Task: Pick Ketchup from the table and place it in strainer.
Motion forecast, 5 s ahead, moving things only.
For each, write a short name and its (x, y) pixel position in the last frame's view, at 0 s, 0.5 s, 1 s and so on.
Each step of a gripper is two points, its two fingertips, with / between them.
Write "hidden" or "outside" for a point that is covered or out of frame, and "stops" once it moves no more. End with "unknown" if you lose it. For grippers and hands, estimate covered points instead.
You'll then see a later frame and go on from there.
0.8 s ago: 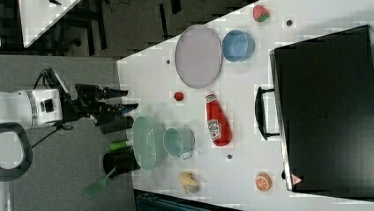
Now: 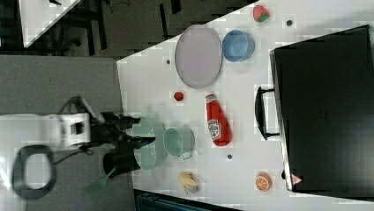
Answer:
red ketchup bottle: (218, 121) (218, 121) (218, 121) (217, 120) (215, 118) (208, 117) (179, 120) (161, 126) (149, 132) (138, 139) (142, 141)
black robot gripper: (140, 120)/(155, 139) (169, 122)/(180, 131) (195, 124)/(202, 124) (206, 123)/(213, 124) (211, 122)/(218, 123) (209, 123)/(216, 123) (180, 127)/(187, 127) (162, 132)/(168, 133) (150, 140)/(156, 140) (138, 146)/(144, 147) (135, 143)/(140, 142)

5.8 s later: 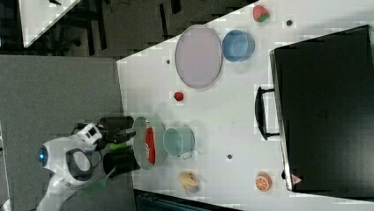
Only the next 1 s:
black robot gripper: (129, 138)/(136, 133) (139, 114)/(151, 126) (148, 92)/(166, 119)

